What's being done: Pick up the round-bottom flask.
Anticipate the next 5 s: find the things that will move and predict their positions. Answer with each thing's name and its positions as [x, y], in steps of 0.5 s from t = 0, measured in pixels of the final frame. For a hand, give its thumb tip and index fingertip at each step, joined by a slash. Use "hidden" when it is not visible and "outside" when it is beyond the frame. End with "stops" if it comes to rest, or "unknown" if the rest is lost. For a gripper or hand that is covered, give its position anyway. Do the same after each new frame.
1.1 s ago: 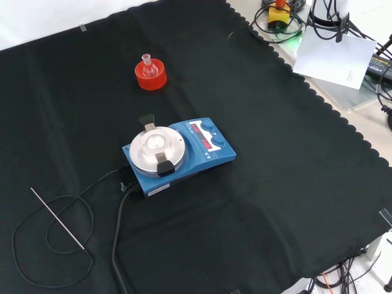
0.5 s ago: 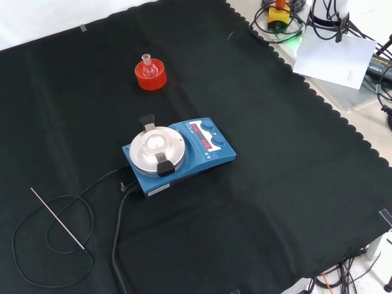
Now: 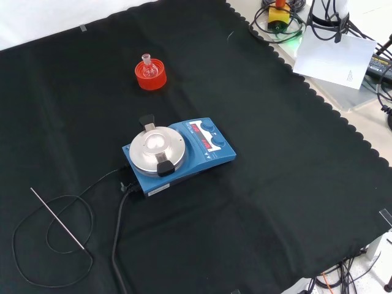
white five-fingered robot hand: outside outside outside [153, 13]/[124, 6] [148, 22]/[121, 13] [149, 28]/[122, 17] [150, 37]/[123, 27] [155, 52]/[127, 44] [154, 56]/[127, 48] [154, 60]/[127, 51] [154, 64]/[131, 58]

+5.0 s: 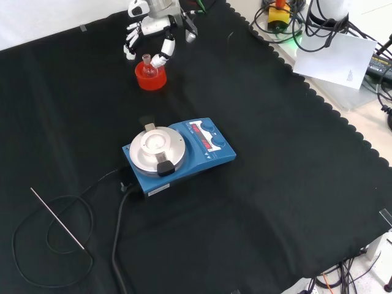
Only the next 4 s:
white five-fingered robot hand: [154, 64]/[131, 58] [153, 64]/[137, 58] [152, 62]/[135, 57] [151, 62]/[136, 57] [151, 61]/[137, 56] [151, 63]/[139, 58] [152, 64]/[140, 59] [152, 62]/[139, 57] [151, 59]/[138, 55]

